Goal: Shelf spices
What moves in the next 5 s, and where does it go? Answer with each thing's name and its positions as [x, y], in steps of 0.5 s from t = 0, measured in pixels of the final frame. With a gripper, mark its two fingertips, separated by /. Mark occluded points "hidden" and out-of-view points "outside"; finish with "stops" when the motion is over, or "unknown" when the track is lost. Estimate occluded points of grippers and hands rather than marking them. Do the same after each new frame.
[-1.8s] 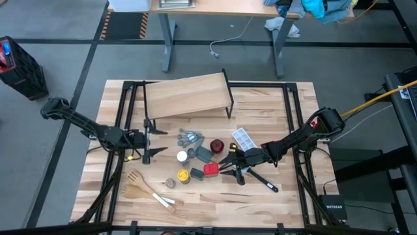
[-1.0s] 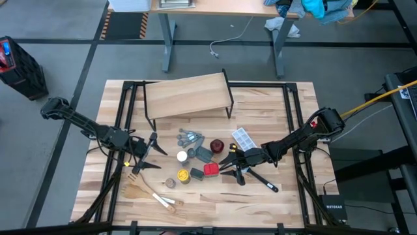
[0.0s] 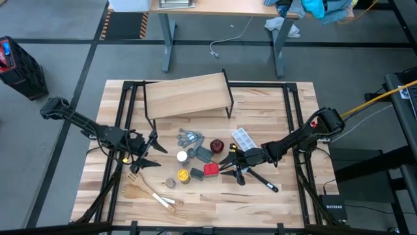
robot's left gripper: [168, 153]/[162, 165] [171, 158]/[167, 169] [174, 173]/[170, 181] [176, 178]/[173, 186] [173, 178]/[171, 184] [173, 178]/[171, 183] [173, 178]/[171, 183] [173, 178]/[171, 183] [173, 178]/[171, 183] [173, 178]/[171, 183] [174, 174]/[173, 179]
robot's right gripper: [220, 173]/[219, 164] [220, 173]/[219, 164] [220, 173]/[219, 164] [220, 173]/[219, 164] [220, 173]/[219, 164] [221, 171]/[220, 162] [229, 165]/[227, 156] [247, 161]/[245, 152] [256, 161]/[254, 153] [257, 158]/[255, 149] [258, 157]/[256, 148]

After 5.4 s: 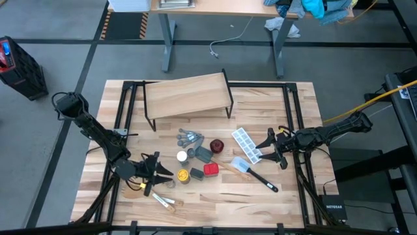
yellow-lidded spice jar: [184, 176] [184, 176] [184, 176] [184, 178] [184, 178] [187, 180] [190, 175] [190, 174] [189, 181] [194, 179] [198, 145]
robot's left gripper: [173, 175]/[173, 180] [175, 173]/[175, 178] [178, 174]/[177, 186] [178, 181]/[176, 191] [180, 175]/[180, 185] [188, 176]/[189, 186] [190, 171]/[192, 181] [190, 173]/[192, 180] [189, 181]/[190, 187] [195, 176]/[195, 185] [202, 138]/[202, 145]

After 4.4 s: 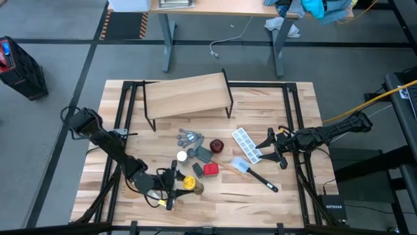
yellow-lidded spice jar: [193, 185] [198, 151] [202, 117] [206, 89] [206, 86] [205, 82] stops
robot's left gripper: [195, 182]/[194, 190] [201, 146]/[201, 154] [203, 106]/[204, 113] [207, 87]/[208, 93] [208, 79]/[209, 84] [205, 77]/[207, 84] [205, 74]/[208, 82] [206, 72]/[209, 79] [203, 78]/[206, 86] [203, 79]/[206, 86] [199, 82]/[202, 89]

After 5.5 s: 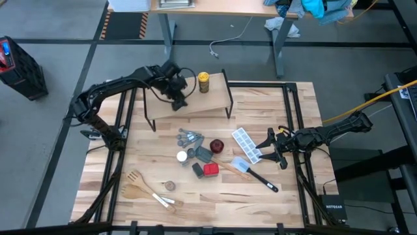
yellow-lidded spice jar: [204, 82] [199, 90] stops
wooden shelf with black legs: [188, 97] [184, 106] stops
robot's left gripper: [184, 99]/[186, 106] [182, 107]/[183, 115] [176, 118]/[178, 127] [174, 138]/[177, 148] [169, 146]/[174, 157] [171, 147]/[176, 157] [173, 150]/[178, 158] [175, 154]/[180, 163] [175, 155]/[181, 164] [174, 156]/[181, 167] [173, 154]/[182, 167]

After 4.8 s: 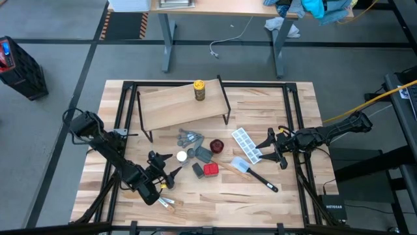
white-lidded spice jar: [183, 158] [182, 157] [182, 152] [181, 150] [180, 148] [179, 148] [183, 153] [192, 139] [198, 114] [201, 105] [201, 106]
robot's left gripper: [174, 155]/[182, 167] [174, 150]/[184, 162] [175, 143]/[186, 154] [176, 138]/[188, 148] [177, 141]/[188, 150] [180, 144]/[185, 148] [184, 155]/[189, 161] [192, 132]/[196, 139] [199, 106]/[202, 112] [203, 102]/[205, 109] [202, 100]/[207, 110]

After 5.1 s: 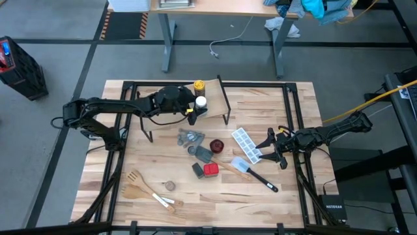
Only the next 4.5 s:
dark green spice tin: [198, 170] [198, 170] [198, 170] [198, 170] [198, 170] [198, 170] [198, 170] [199, 170] [199, 174] [199, 179]
robot's left gripper: [202, 100]/[207, 110] [205, 94]/[210, 104] [206, 90]/[211, 100] [194, 91]/[197, 102] [181, 133]/[182, 145] [184, 147]/[187, 160] [188, 154]/[190, 168] [193, 158]/[193, 171] [197, 167]/[195, 180] [192, 180]/[190, 193]

